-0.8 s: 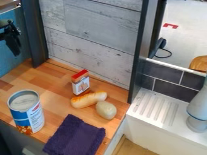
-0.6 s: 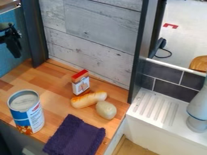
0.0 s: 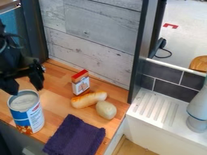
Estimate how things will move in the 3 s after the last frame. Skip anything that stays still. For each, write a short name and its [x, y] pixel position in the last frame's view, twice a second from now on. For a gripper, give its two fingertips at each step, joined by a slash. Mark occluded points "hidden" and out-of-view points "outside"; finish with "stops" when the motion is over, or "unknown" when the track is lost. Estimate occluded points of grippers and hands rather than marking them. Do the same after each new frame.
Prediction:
blue and white food can: [27, 112] [27, 112] [27, 112] [27, 112] [27, 108] [29, 96] [32, 84]
black robot gripper: [39, 90]/[14, 95] [29, 110]/[5, 108] [26, 128]/[1, 123] [33, 140]/[5, 136] [39, 133]/[13, 129] [39, 118]/[15, 115] [39, 103]/[17, 101]

